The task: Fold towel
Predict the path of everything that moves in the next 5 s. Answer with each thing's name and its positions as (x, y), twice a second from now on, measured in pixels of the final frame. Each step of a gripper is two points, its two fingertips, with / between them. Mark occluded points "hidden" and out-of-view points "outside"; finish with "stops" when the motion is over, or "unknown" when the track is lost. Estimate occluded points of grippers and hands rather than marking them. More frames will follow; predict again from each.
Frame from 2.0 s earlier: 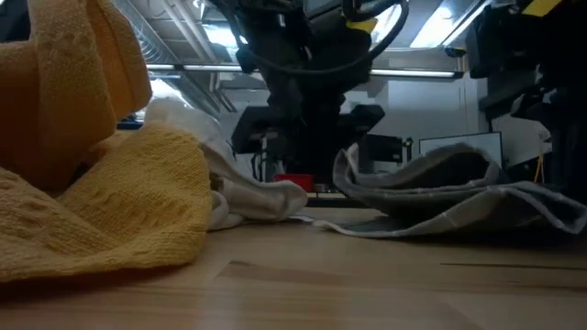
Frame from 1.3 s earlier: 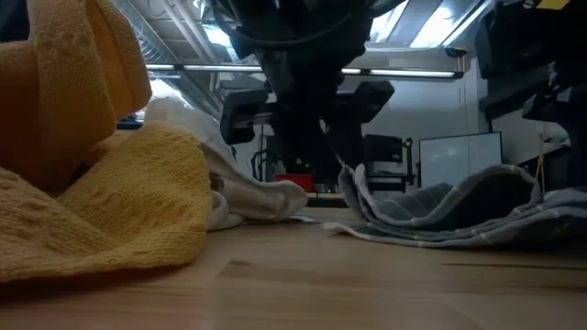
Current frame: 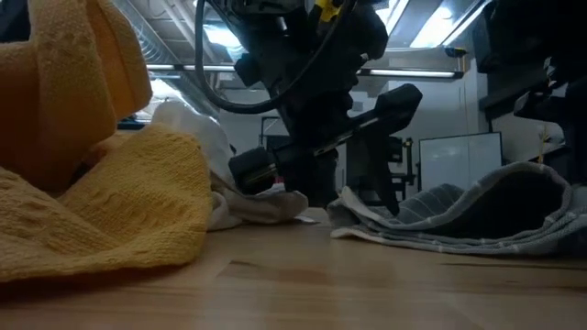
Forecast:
gray checked towel: (477, 213) (462, 185) (446, 158) (431, 130) (444, 125) (458, 119) (479, 112) (488, 126) (495, 145) (500, 152) (504, 160)
robot's left gripper: (392, 216)/(356, 233) (377, 224)/(374, 226) (366, 166)/(366, 166) (280, 166)/(280, 166) (332, 103)/(332, 103) (355, 87)/(355, 87) (392, 70)/(392, 70) (404, 75)/(404, 75) (424, 93)/(424, 93) (435, 99)/(435, 99) (445, 113)/(445, 113)
robot's right gripper: outside/(585, 213) (577, 209)/(574, 209) (545, 153)/(545, 154) (495, 65)/(495, 66) (492, 65)/(493, 68) (472, 50)/(473, 51) (504, 28)/(506, 29) (557, 60)/(559, 60) (581, 70)/(583, 70) outside outside

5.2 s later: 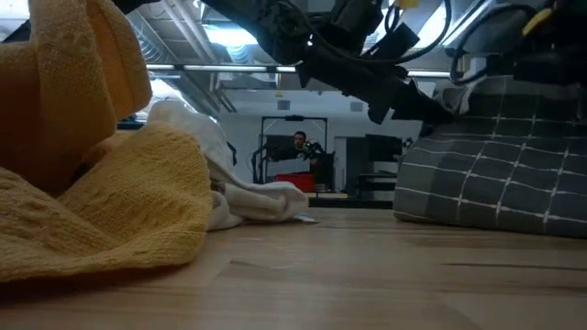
gray checked towel: (506, 163) (512, 186) (514, 203) (514, 209) (514, 209) (514, 209) (488, 212) (472, 216) (466, 219) stops
robot's left gripper: (446, 118)/(446, 118) (452, 139)/(453, 142) (454, 136)/(456, 143) (445, 160)/(450, 159) (436, 156)/(442, 153) (415, 136)/(418, 133) (425, 128)/(427, 125) (404, 166)/(404, 161) (418, 175)/(417, 166) (408, 213)/(412, 206) (413, 211)/(416, 201)
robot's right gripper: outside outside outside outside outside (585, 210)/outside (548, 263)/outside (530, 235)/(562, 248) (460, 182)/(491, 212) (436, 157)/(464, 192) (439, 157)/(465, 192)

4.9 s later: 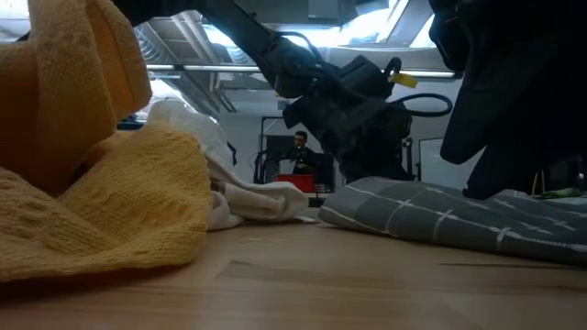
gray checked towel: (466, 220) (463, 218) (460, 215) (455, 211) (447, 205) (427, 204) (421, 204) stops
robot's left gripper: (413, 211)/(416, 201) (414, 206)/(414, 205) (408, 209)/(408, 209) (415, 187)/(415, 187) (406, 179)/(406, 179) (394, 182)/(394, 182) (376, 200)/(376, 200) (374, 202)/(378, 201) (368, 191)/(375, 189) (365, 186)/(372, 184) (370, 186)/(377, 184)

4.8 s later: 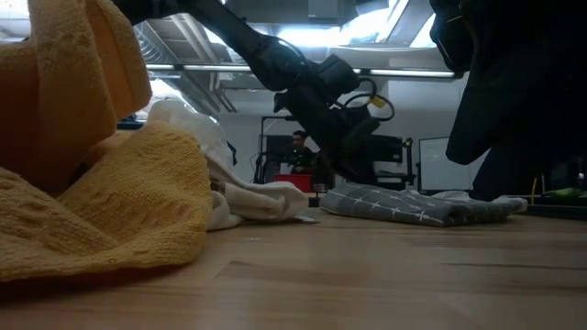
robot's left gripper: (369, 186)/(375, 184) (371, 186)/(377, 184) (378, 186)/(384, 182) (387, 173)/(392, 170) (393, 162)/(399, 158) (409, 140)/(413, 134) (383, 178)/(389, 171) (393, 180)/(399, 173) (400, 136)/(404, 128) (404, 169)/(406, 164) (392, 182)/(392, 182)
robot's right gripper: (444, 158)/(471, 193) (444, 158)/(470, 193) (406, 145)/(435, 179) (410, 76)/(428, 96) (481, 37)/(488, 48) (516, 43)/(507, 73) (525, 7)/(510, 41) (523, 12)/(508, 45) (504, 29)/(494, 57) (488, 40)/(482, 66) (488, 40)/(482, 65)

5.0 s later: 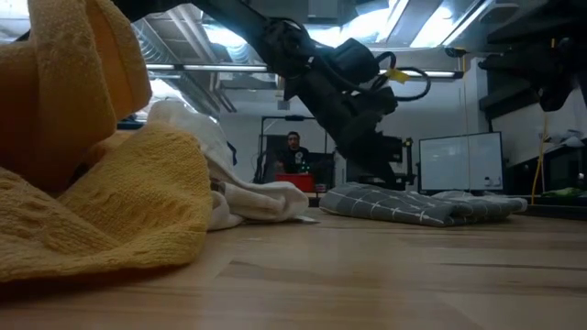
gray checked towel: (421, 204) (420, 207) (434, 206) (437, 206) (437, 206) (437, 206) (437, 206) (437, 206) hidden hidden hidden
yellow towel: (94, 160) (94, 160) (94, 160) (94, 160) (94, 160) (94, 160) (122, 171) (197, 182) (277, 168) (293, 165) (293, 169)
white towel: (216, 174) (216, 174) (216, 174) (216, 174) (216, 174) (216, 174) (239, 173) (275, 172) hidden hidden hidden
robot's left gripper: (392, 182)/(392, 182) (380, 199)/(380, 199) (404, 202)/(404, 202) (388, 188)/(388, 188) (360, 135)/(360, 135) (220, 124)/(220, 124) (94, 176)/(93, 176) (225, 208)/(225, 208) (362, 118)/(362, 118) (341, 125)/(341, 125) (324, 137)/(324, 137)
robot's right gripper: (488, 40)/(482, 65) (487, 38)/(482, 64) (486, 36)/(481, 62) (486, 36)/(481, 63) (479, 49)/(476, 75) (423, 94)/(429, 112) (404, 103)/(412, 121) (399, 86)/(406, 106) (389, 0)/(385, 38) (317, 5)/(319, 52) (321, 175)/(337, 210)

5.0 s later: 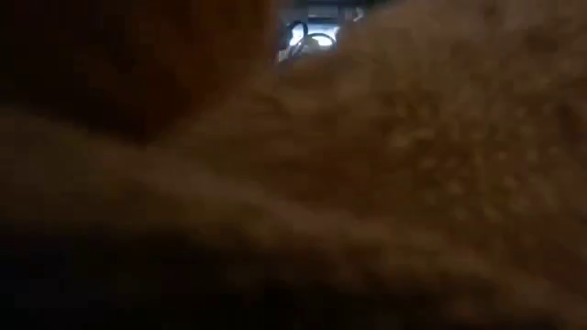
gray checked towel: hidden hidden hidden hidden hidden (332, 204) (219, 205) (204, 205) (199, 205) (126, 204) (87, 204)
yellow towel: (293, 170) (384, 178) (478, 183) (482, 174) stops
robot's left gripper: (324, 137)/(324, 137) (342, 122)/(342, 122) (359, 144)/(359, 144) (378, 184)/(378, 184) (334, 241)/(334, 241) (274, 222)/(274, 222) (158, 199)/(158, 198) (318, 126)/(317, 126) (284, 204)/(284, 204) (137, 218)/(137, 218) (78, 198)/(78, 198)
robot's right gripper: (333, 190)/(349, 222) outside outside outside outside outside outside outside/(581, 145) outside/(580, 145) (585, 144)/(572, 146) (585, 144)/(572, 146)

